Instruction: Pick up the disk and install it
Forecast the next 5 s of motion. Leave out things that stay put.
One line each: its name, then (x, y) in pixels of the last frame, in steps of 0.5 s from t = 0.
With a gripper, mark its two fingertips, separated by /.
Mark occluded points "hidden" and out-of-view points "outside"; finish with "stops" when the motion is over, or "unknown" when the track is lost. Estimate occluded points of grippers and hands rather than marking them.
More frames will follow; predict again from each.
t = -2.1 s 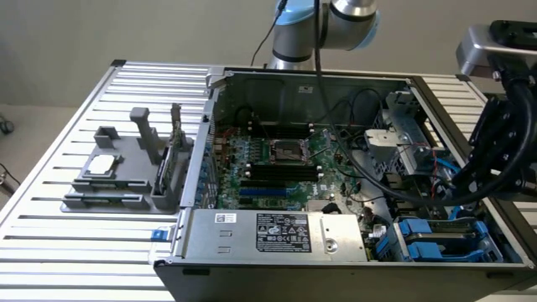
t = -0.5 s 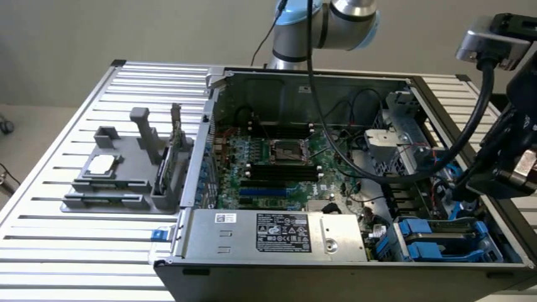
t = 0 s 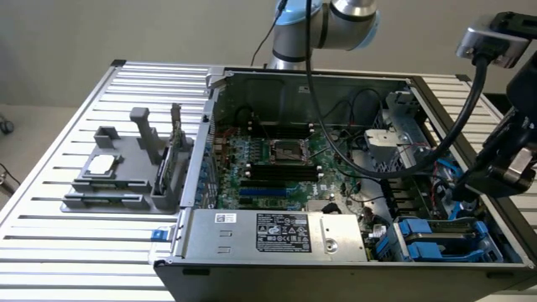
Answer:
gripper: (459, 193)/(455, 202) (460, 194)/(455, 202) (462, 194)/(455, 201) (463, 195)/(455, 201) (464, 196)/(455, 201) (465, 196)/(455, 201) (466, 197)/(455, 201) (467, 198)/(455, 201) stops

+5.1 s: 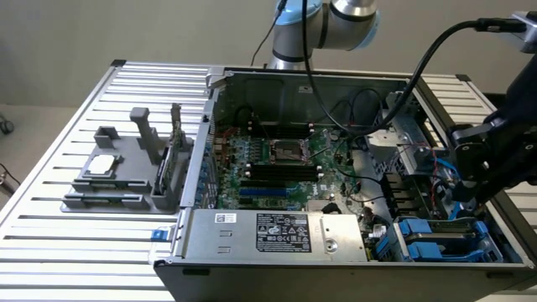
gripper: (469, 202)/(455, 201) (469, 203)/(455, 201) (469, 204)/(455, 201) (471, 204)/(457, 201) (474, 204)/(460, 201) (479, 204)/(464, 201) (482, 204)/(468, 200) (481, 206)/(467, 202) (480, 209)/(466, 204) (478, 212)/(464, 206) (475, 215)/(462, 208)

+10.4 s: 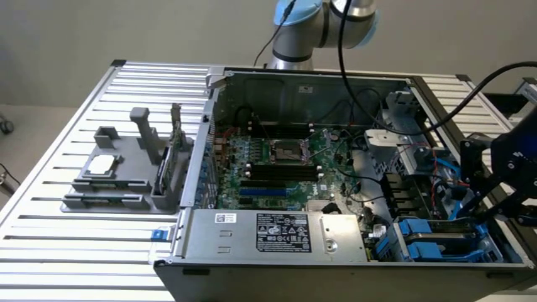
gripper: (472, 222)/(461, 213) (473, 222)/(462, 213) (472, 222)/(461, 213) (470, 222)/(460, 213) (470, 222)/(460, 213) (467, 220)/(463, 216) (467, 220)/(462, 216) (469, 217)/(464, 213) (468, 213)/(464, 209) (464, 212)/(460, 208) (461, 213)/(457, 209)

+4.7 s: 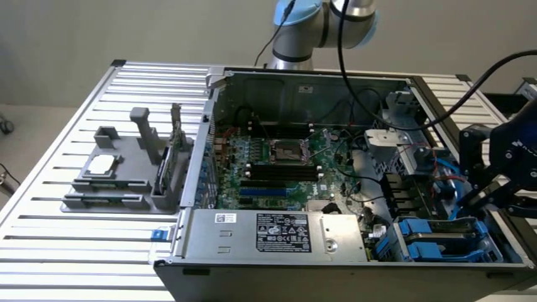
gripper: (463, 212)/(458, 208) (460, 213)/(456, 209) (460, 216)/(456, 212) (460, 216)/(456, 212) (459, 216)/(455, 212) (455, 211)/(451, 207) (457, 216)/(452, 212) (458, 220)/(454, 216) stops

